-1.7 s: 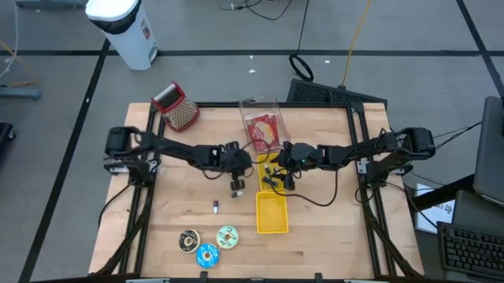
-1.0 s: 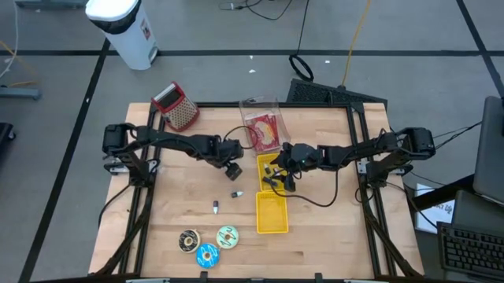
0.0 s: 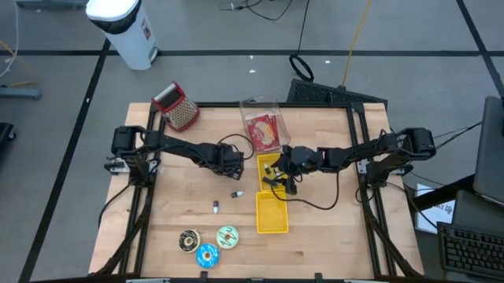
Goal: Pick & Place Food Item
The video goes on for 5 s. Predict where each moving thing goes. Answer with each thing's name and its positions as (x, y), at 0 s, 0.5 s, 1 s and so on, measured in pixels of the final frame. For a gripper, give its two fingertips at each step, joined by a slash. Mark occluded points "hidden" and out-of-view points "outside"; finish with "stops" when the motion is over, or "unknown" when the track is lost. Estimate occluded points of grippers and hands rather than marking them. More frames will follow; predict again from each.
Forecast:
robot's left gripper: (220, 170)/(229, 173) (222, 170)/(225, 172) (240, 172)/(242, 174) (267, 172)/(268, 175) (271, 174)/(272, 176) (271, 173)/(272, 176) (271, 173)/(272, 176) (270, 174)/(271, 177) (273, 171)/(275, 177) (240, 183)/(244, 193) (205, 204)/(212, 213)

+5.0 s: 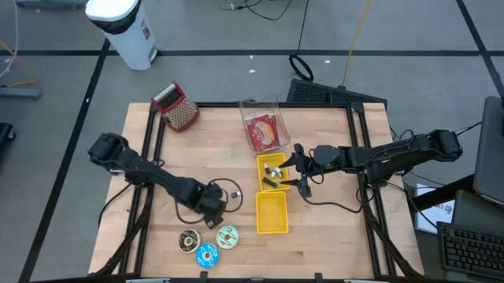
robot's left gripper: (205, 204)/(212, 213) (208, 213)/(211, 223) (218, 206)/(218, 217) (224, 203)/(224, 214) (218, 191)/(222, 202) (215, 195)/(224, 201) (212, 197)/(220, 202) (216, 198)/(218, 199) (224, 187)/(225, 189) (258, 177)/(259, 179) (265, 168)/(267, 170)

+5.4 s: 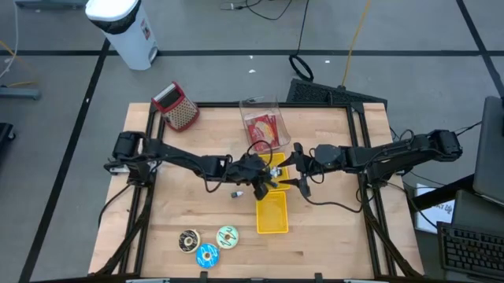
small black and white USB stick: (237, 194) (237, 194) (237, 194) (237, 194) hidden hidden hidden hidden hidden hidden (274, 168)
robot's left gripper: (270, 175)/(271, 178) (272, 177)/(273, 179) (272, 172)/(276, 179) (244, 181)/(247, 190) (235, 191)/(237, 200) (236, 189)/(238, 196) (237, 193)/(237, 195) (248, 189)/(249, 192) (263, 180)/(263, 182) (273, 171)/(274, 173) (275, 168)/(275, 170)

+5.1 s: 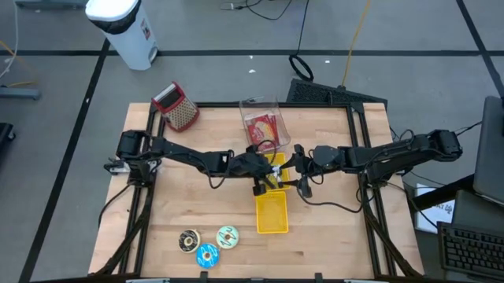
small black and white USB stick: (274, 168) (270, 168) (268, 169) (271, 172) (273, 174) (273, 175) stops
chocolate iced donut: (189, 241) (189, 241) (189, 241) (189, 241) (189, 241) (189, 241) (189, 241) (189, 241) (190, 241) (191, 237) (212, 214)
robot's left gripper: (273, 168)/(274, 170) (275, 172)/(276, 174) (266, 169)/(266, 171) (268, 173)/(269, 174) (272, 175)/(273, 177) (269, 172)/(271, 182) (210, 199)/(214, 210) (181, 225)/(185, 237) (187, 229)/(191, 240) (187, 228)/(189, 236) (208, 217)/(208, 218)

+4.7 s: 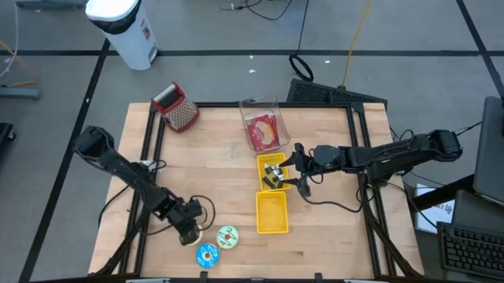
chocolate iced donut: (192, 234) (225, 201) (250, 171) (257, 167) (262, 184) (267, 201) (269, 205) (270, 201) stops
robot's left gripper: (191, 228)/(192, 230) (224, 197)/(225, 197) (249, 166)/(249, 167) (254, 163)/(254, 165) (255, 164)/(256, 167) (249, 165)/(253, 183) (245, 163)/(250, 180) stops
robot's right gripper: (280, 181)/(278, 167) (276, 179)/(275, 166) (259, 178)/(259, 165) (258, 173)/(259, 162) (259, 169)/(259, 168) (262, 188)/(262, 188) (276, 204)/(276, 203) (276, 201)/(275, 199) (277, 204)/(276, 198) (276, 204)/(274, 196) (273, 200)/(272, 191)

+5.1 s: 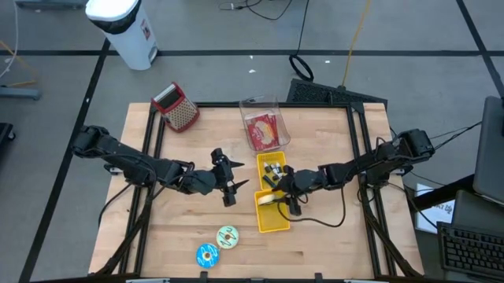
mint green iced donut: (228, 237) (228, 237) (228, 237) (228, 237) (228, 238) (229, 239) (233, 224) (238, 198) (243, 176) (245, 169) (247, 163)
robot's left gripper: (245, 165)/(249, 179) (245, 165)/(249, 179) (246, 177)/(248, 192) (225, 221)/(227, 234) (228, 228)/(229, 240) (226, 223)/(227, 235) (226, 225)/(225, 235) (229, 216)/(229, 217) (239, 169)/(239, 169) (242, 157)/(242, 158) (243, 158)/(243, 159)
robot's right gripper: (272, 201)/(271, 192) (270, 195)/(269, 185) (271, 194)/(270, 184) (275, 187)/(274, 176) (275, 187)/(274, 176) (275, 187)/(274, 176) (275, 187)/(274, 176) (275, 186)/(274, 177) (265, 172)/(267, 161) (257, 173)/(259, 158) (249, 166)/(253, 154)

